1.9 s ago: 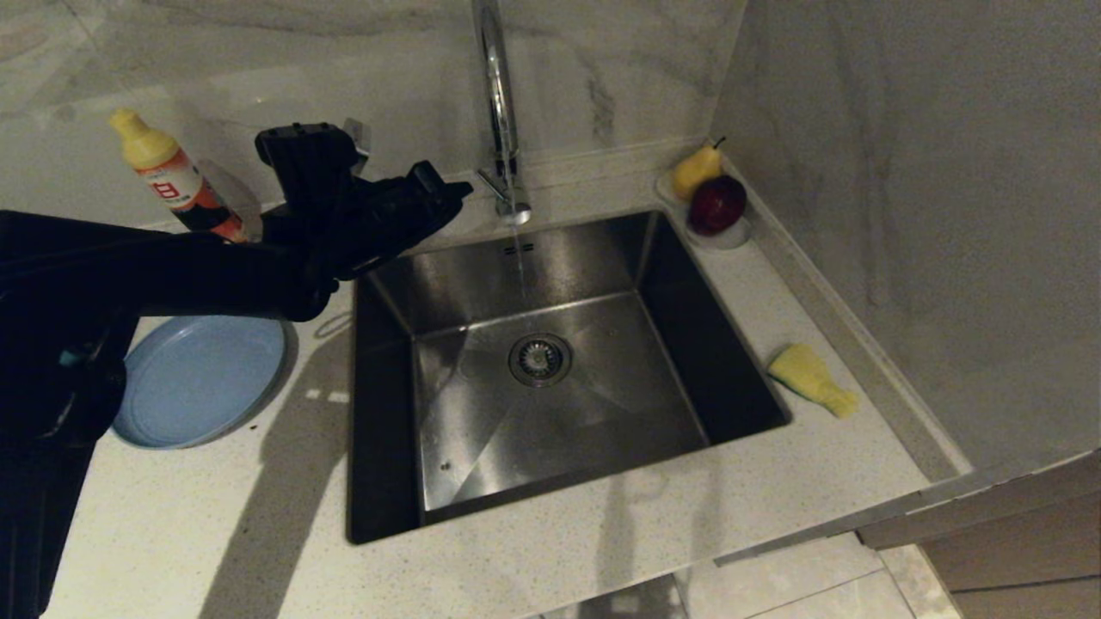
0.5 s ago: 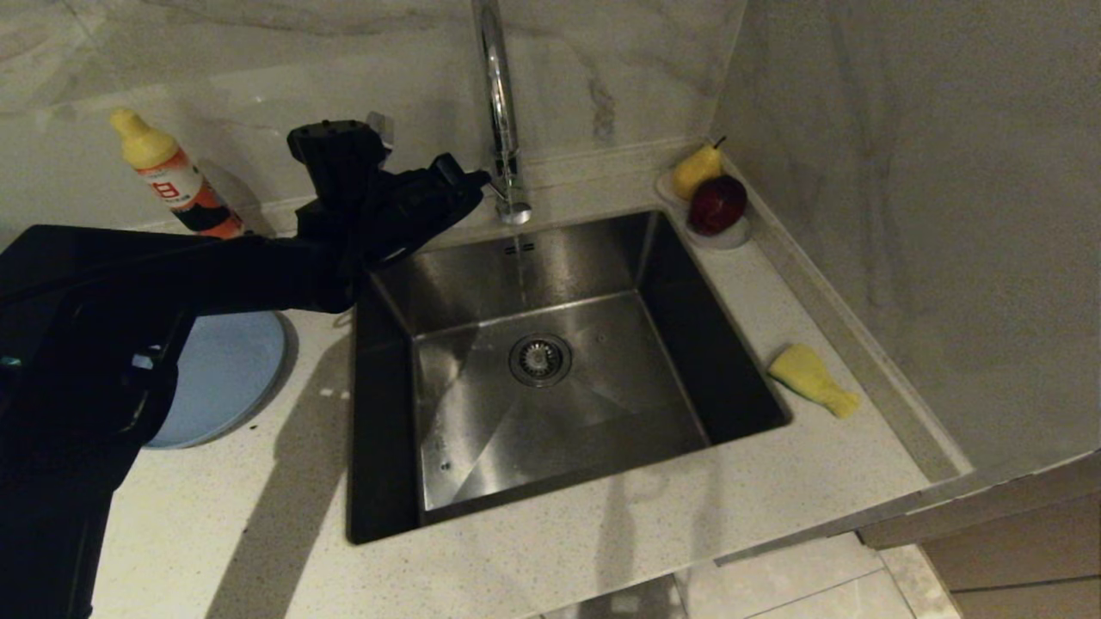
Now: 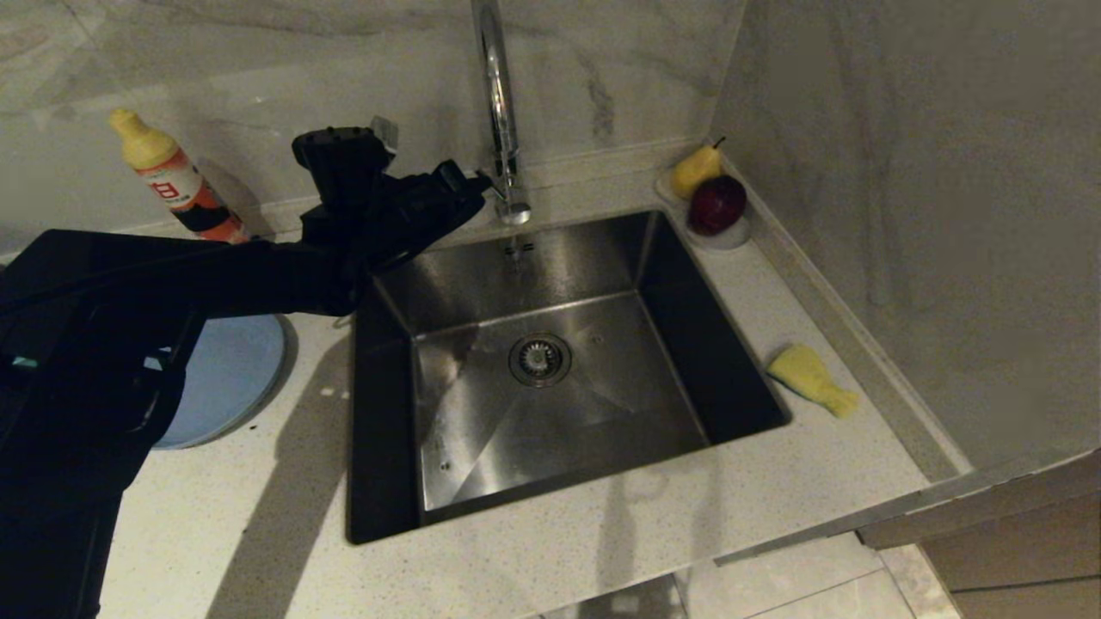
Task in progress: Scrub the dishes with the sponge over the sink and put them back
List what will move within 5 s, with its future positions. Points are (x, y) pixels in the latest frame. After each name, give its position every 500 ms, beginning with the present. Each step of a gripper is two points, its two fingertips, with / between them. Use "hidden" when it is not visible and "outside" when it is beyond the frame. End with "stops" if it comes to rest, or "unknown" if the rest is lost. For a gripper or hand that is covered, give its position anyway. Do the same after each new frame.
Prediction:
robot's left gripper: (482, 180)/(482, 180) (470, 179)/(471, 179) (465, 174)/(465, 173) (459, 177)/(460, 176) (436, 158)/(437, 157) (464, 157)/(465, 156) (485, 173)/(486, 173) (487, 185)/(488, 185) (470, 193)/(471, 193) (434, 186)/(435, 185) (302, 140)/(303, 140)

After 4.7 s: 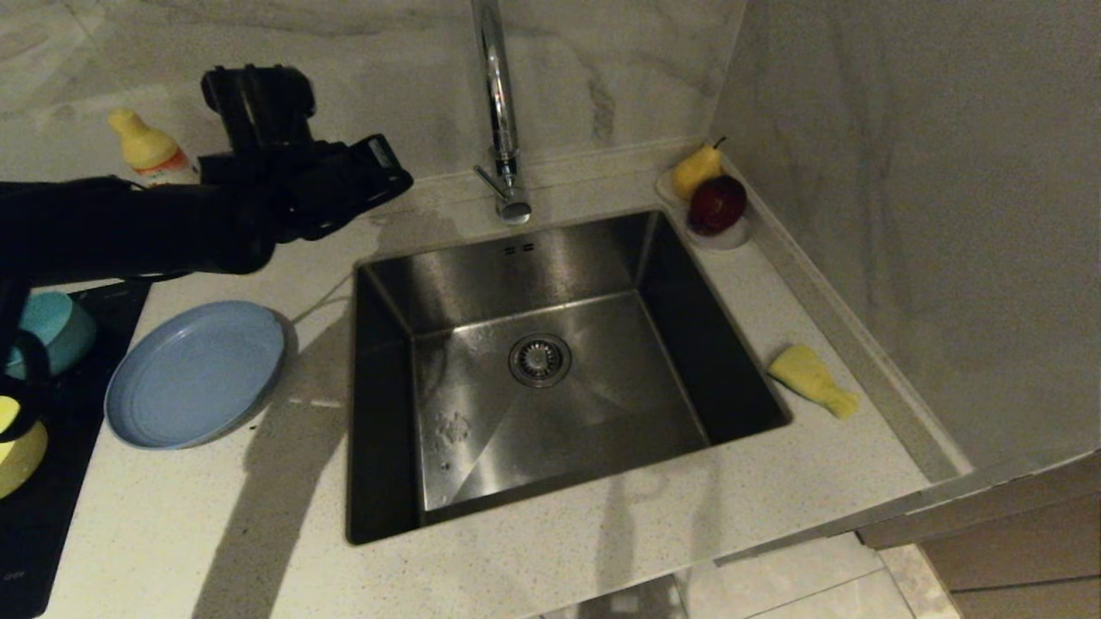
robot's left gripper: (385, 165)/(386, 164) (180, 164)/(182, 163) outside outside outside outside outside/(31, 324) outside/(70, 341) outside/(83, 364) outside/(93, 378) (9, 439)/(94, 392)

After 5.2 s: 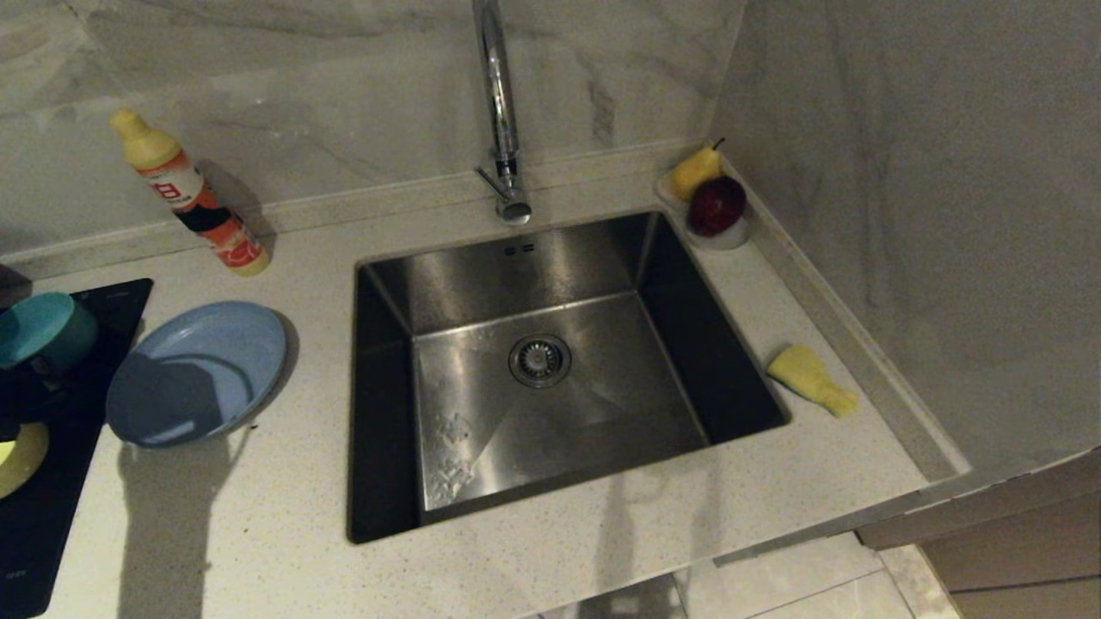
yellow bowl: (10, 447) (13, 444) (3, 432) (20, 382) (88, 368) (149, 360) (163, 363) (177, 366) stops
robot's left gripper: (23, 433)/(82, 401) (47, 420)/(50, 419) (7, 403)/(9, 402) (59, 339)/(61, 338) (166, 322)/(168, 321) (201, 334)/(203, 333) (220, 341)/(222, 340) (227, 345)/(229, 344) (195, 330)/(248, 310) (140, 317)/(201, 288) (102, 315)/(103, 314)

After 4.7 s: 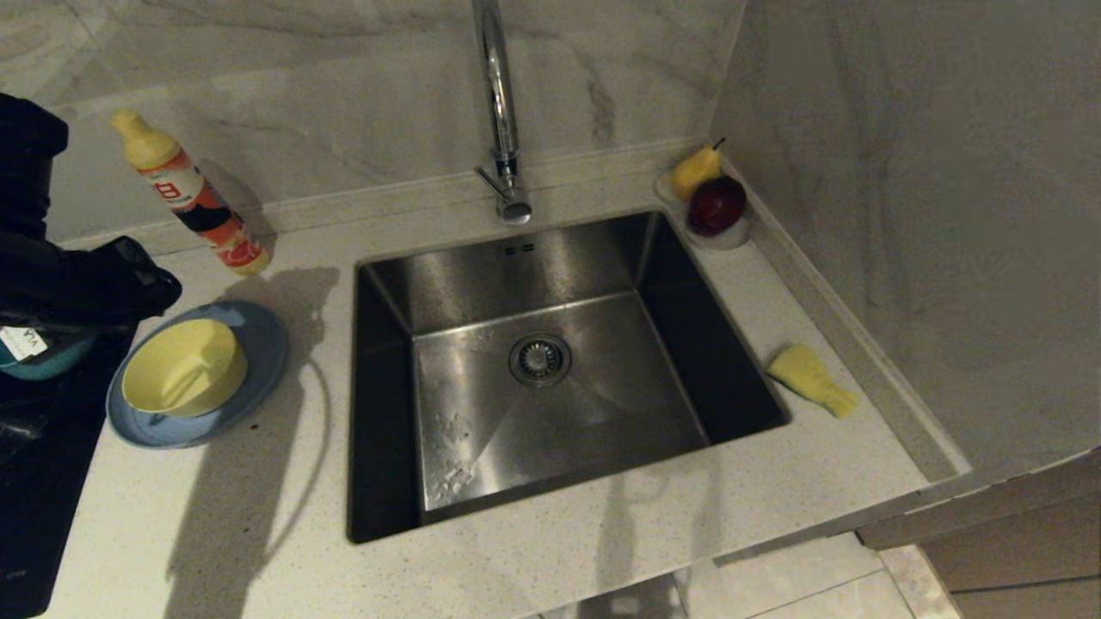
teal bowl: (41, 337) (41, 337) (41, 337) (41, 337) (41, 337) (41, 337) (41, 337) (42, 333) (43, 325) (70, 302) (115, 301)
robot's left gripper: (126, 322)/(150, 310) (72, 316)/(74, 315) (31, 316)/(83, 288) (32, 318)/(109, 281) (26, 314)/(114, 282) (50, 316)/(136, 285) (63, 325)/(145, 295) (92, 318)/(120, 308) (92, 305)/(96, 304) (120, 273)/(124, 272) (174, 270)/(178, 269)

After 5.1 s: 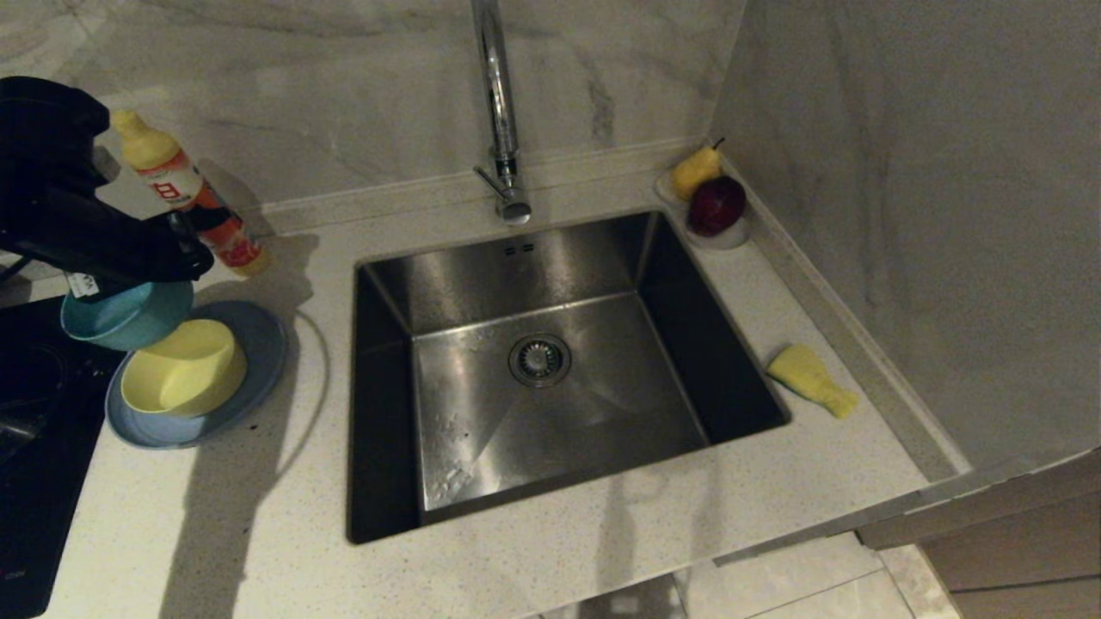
teal bowl: (127, 303) (150, 311) (153, 323) (152, 335) (150, 347) (154, 351) (166, 353) (175, 354) stops
robot's left gripper: (183, 277)/(187, 276) (207, 287)/(210, 285) (215, 307)/(219, 306) (208, 290)/(211, 289) (206, 316)/(209, 315) (205, 327)/(208, 326) (195, 320)/(216, 312) (164, 294)/(225, 271) (195, 224)/(196, 223) (106, 254)/(107, 253) (13, 464)/(14, 464)

